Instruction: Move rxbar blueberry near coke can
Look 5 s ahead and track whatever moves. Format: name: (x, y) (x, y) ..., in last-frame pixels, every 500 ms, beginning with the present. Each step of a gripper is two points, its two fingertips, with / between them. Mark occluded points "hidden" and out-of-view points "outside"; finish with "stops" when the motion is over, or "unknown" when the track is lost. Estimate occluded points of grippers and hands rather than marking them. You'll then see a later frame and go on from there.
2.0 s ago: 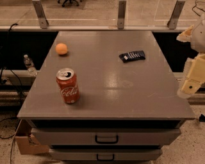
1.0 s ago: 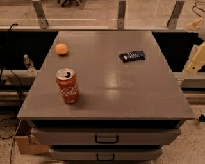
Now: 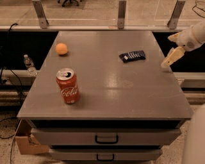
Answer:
robot gripper: (163, 66)/(168, 38) (158, 67)/(163, 43) (157, 68)/(162, 45) (156, 66)/(161, 42) (154, 62)/(160, 35) (150, 61)/(156, 33) (145, 60)/(153, 35) (140, 60)/(149, 38) (136, 61)/(145, 41) (133, 62)/(141, 43) (132, 61)/(138, 44)

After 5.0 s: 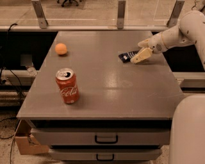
dark blue rxbar blueberry: (132, 56) (133, 55) (134, 53) (134, 52) (133, 51) (129, 51) (126, 51) (123, 55) (114, 62) (104, 71) (97, 74)
robot gripper: (132, 61)/(138, 44) (132, 59)/(137, 45) (132, 56)/(135, 46) (132, 54)/(133, 47) (131, 54)/(132, 46) (129, 54)/(129, 44) (126, 54)/(126, 44) (122, 59)/(122, 48) (113, 66)/(113, 55) (104, 74)/(103, 64) (97, 78)/(96, 67)

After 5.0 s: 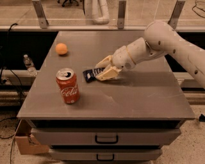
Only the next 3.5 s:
dark blue rxbar blueberry: (97, 74) (92, 74) (91, 72) (91, 74) (91, 75) (92, 77) (92, 80) (92, 80)
robot gripper: (97, 78)/(96, 67) (93, 77)/(91, 67) (92, 76)/(90, 66) (92, 77)/(90, 67) (93, 79)/(90, 68) (94, 82)/(90, 67) (99, 87)/(90, 62) (102, 88)/(91, 58)

